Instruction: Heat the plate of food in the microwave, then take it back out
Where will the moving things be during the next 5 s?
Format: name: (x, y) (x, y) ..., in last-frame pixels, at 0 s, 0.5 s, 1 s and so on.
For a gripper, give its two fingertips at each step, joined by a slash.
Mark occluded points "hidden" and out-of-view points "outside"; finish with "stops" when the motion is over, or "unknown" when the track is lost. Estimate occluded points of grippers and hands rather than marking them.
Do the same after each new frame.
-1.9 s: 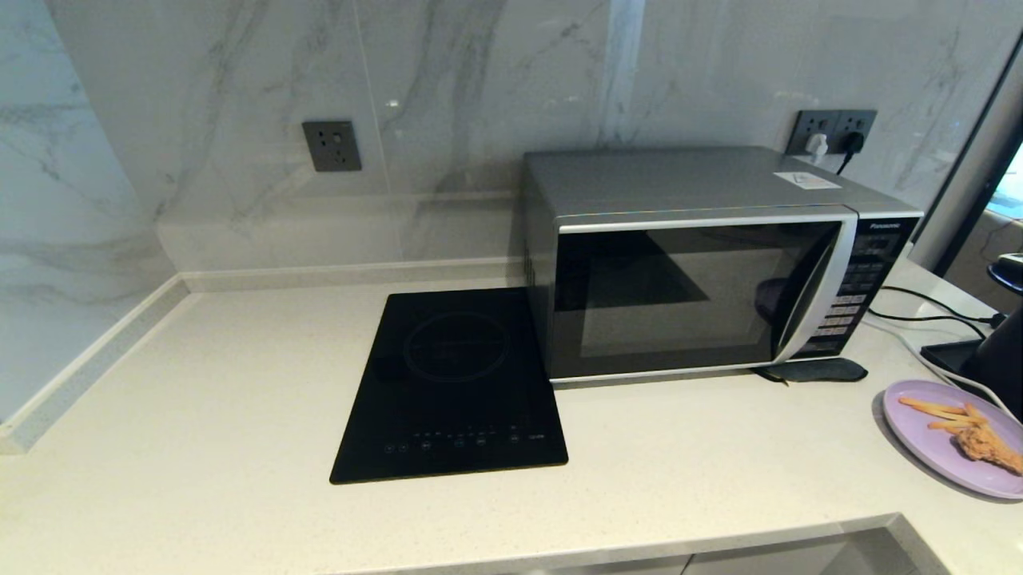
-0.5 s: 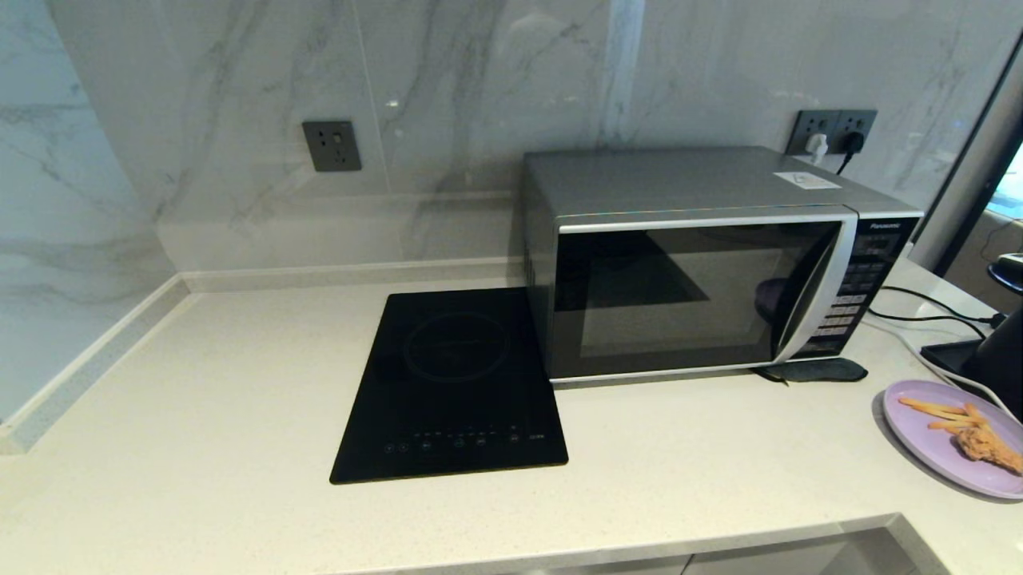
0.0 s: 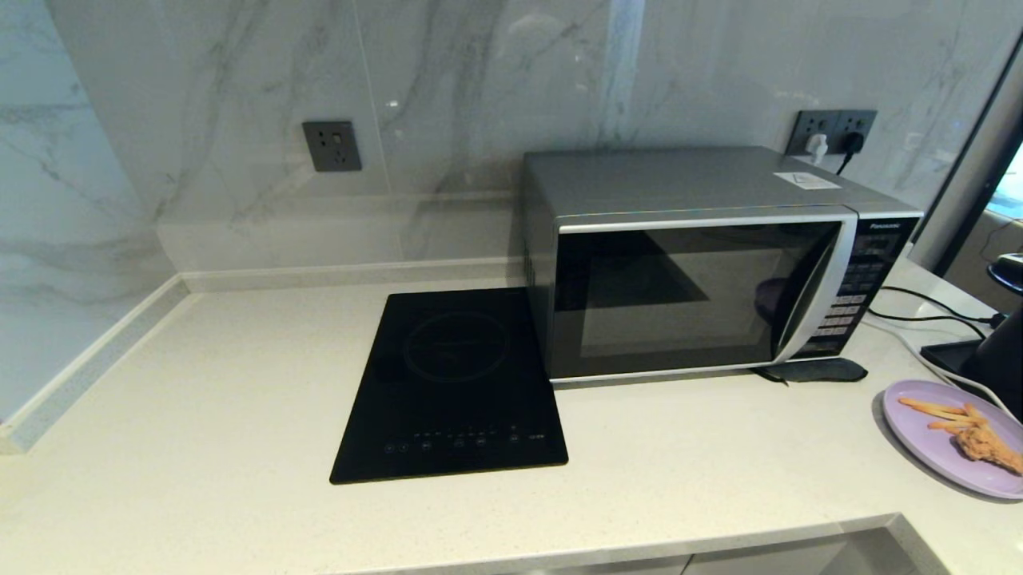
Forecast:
robot's right gripper: outside outside outside (976, 286)/outside (893, 287)/(1011, 311) (810, 302)/(905, 319) (778, 312)/(863, 324) (796, 313)/(876, 324) (809, 310)/(888, 322) (810, 304)/(887, 316) (822, 306)/(867, 313)

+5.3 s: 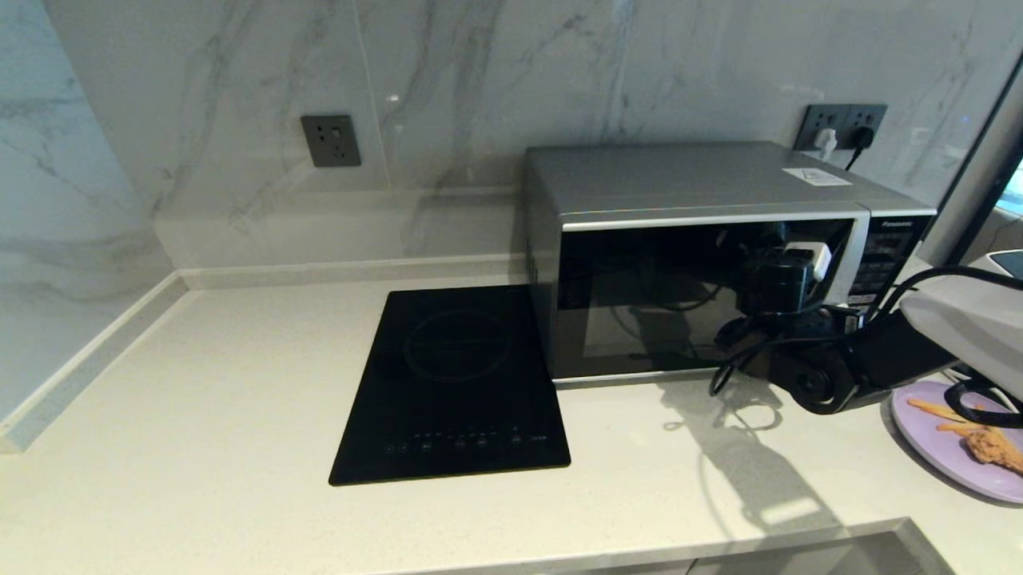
microwave door: (697, 295) (703, 300) (709, 304) (712, 308) (713, 315) (713, 316) (713, 316) (711, 311) (706, 306) (702, 302) (699, 299)
robot's right gripper: (836, 312)/(850, 314) (846, 330)/(859, 332) (843, 343)/(857, 346) (835, 349)/(849, 351) (828, 352)/(843, 355) (824, 353)/(839, 356) (823, 356)/(838, 358) (802, 359)/(847, 366) (783, 351)/(859, 362) (815, 211)/(929, 217) (901, 48)/outside

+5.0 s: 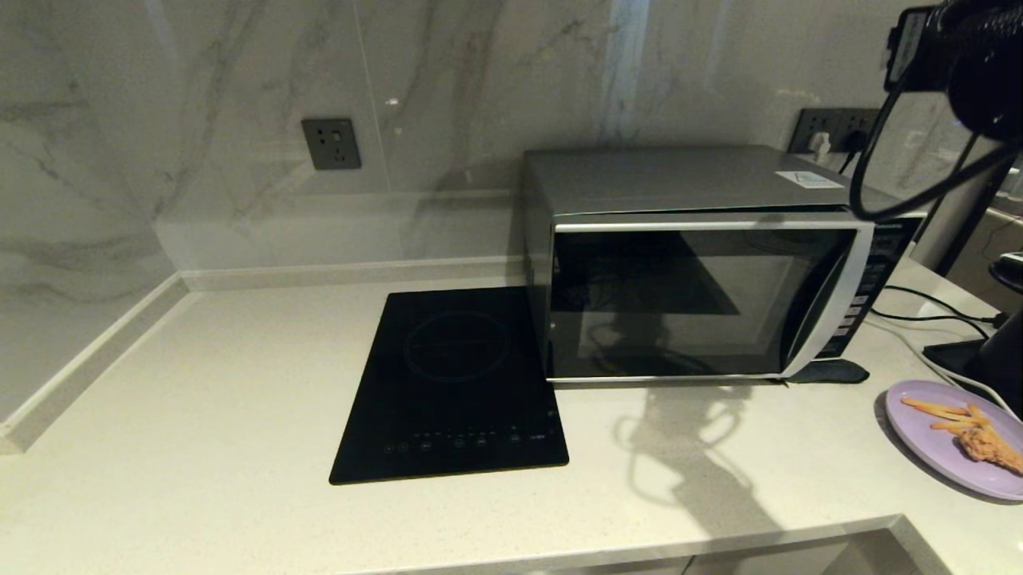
robot's right gripper: (901, 48)/outside outside outside outside outside outside (915, 71)/(1015, 102) (897, 114)/(915, 119) (860, 166)/(862, 167) (837, 202)/(839, 202) (835, 212)/(837, 213)

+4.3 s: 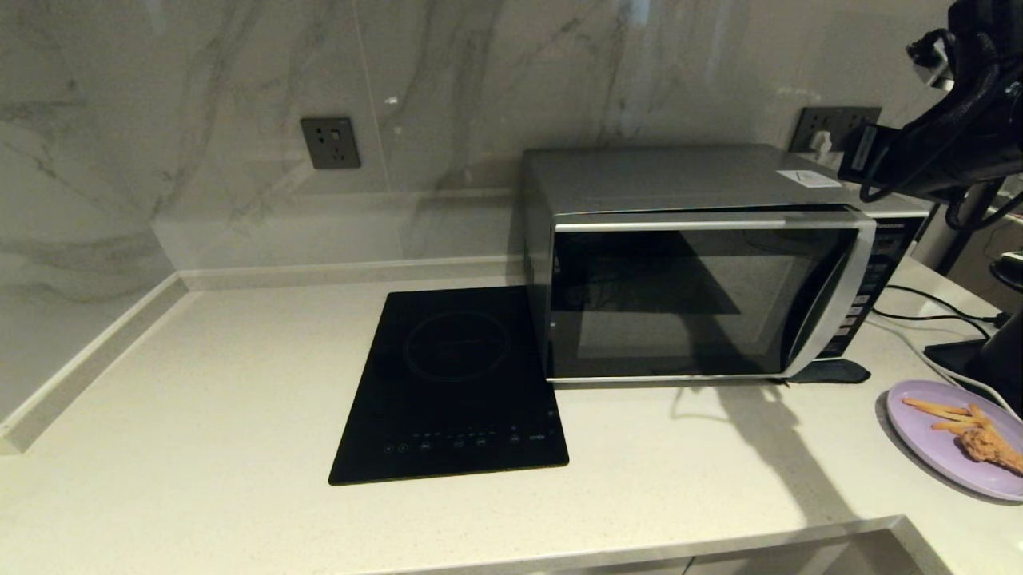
microwave door: (699, 299) (701, 300) (703, 301) (705, 302) (705, 302) (705, 302) (717, 313) (730, 325) (740, 344) (747, 361) (749, 374)
robot's right gripper: (846, 185)/(848, 186) (834, 210)/(836, 211) (843, 211)/(845, 212) (857, 238)/(860, 239) (867, 182)/(868, 183) (839, 209)/(841, 209) (849, 226)/(851, 226) (880, 251)/(882, 251) (886, 266)/(888, 267) (863, 326)/(865, 326) (824, 371)/(826, 370)

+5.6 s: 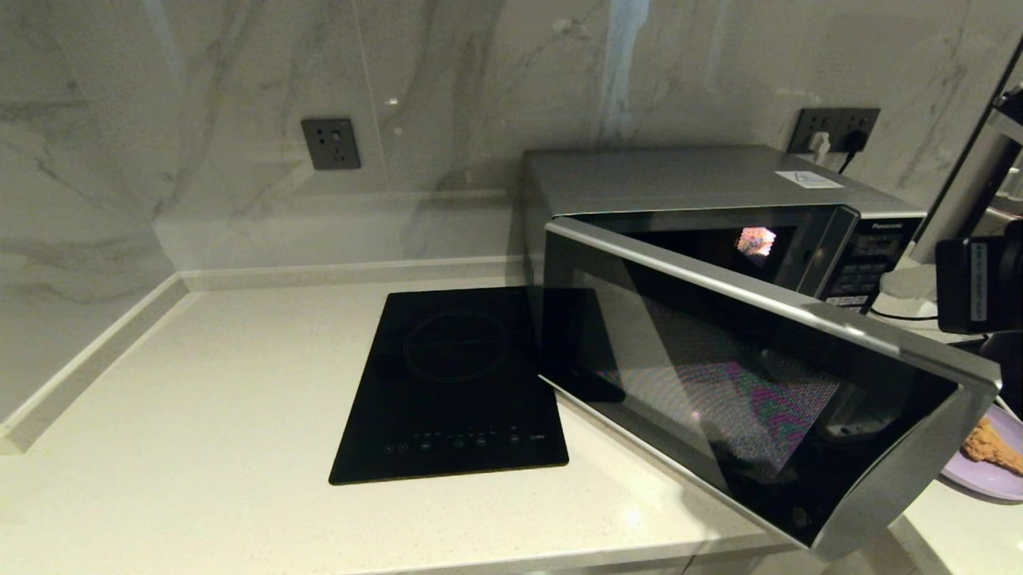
microwave door: (750, 377) (750, 377) (741, 394) (705, 416) (647, 436) (595, 441) (578, 441) stops
robot's right gripper: (879, 284)/(882, 284) (878, 312)/(881, 312) (868, 338)/(870, 338) (831, 385)/(833, 384) (803, 409)/(805, 408) (834, 394)/(837, 393) outside (1015, 382)/outside (987, 401)/outside outside outside

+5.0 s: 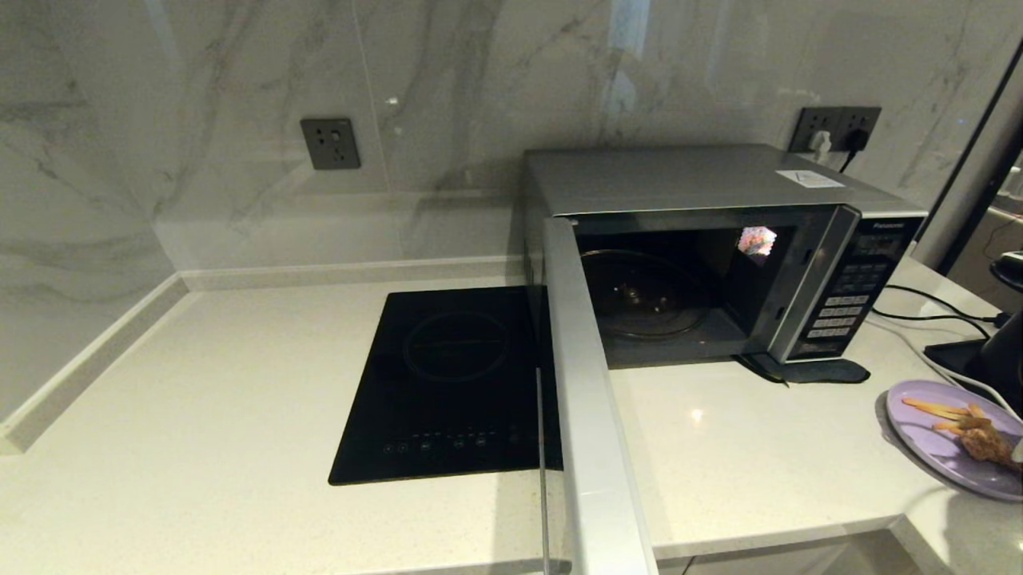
purple plate of fried chicken and fries: (967, 439) (967, 439) (969, 440) (972, 442) (976, 443) (977, 444) (970, 445) (959, 445) (944, 442) (928, 439) (919, 438)
robot's right gripper: outside (1015, 469)/outside (1007, 471)/outside (1006, 482)/outside outside outside outside outside outside outside outside

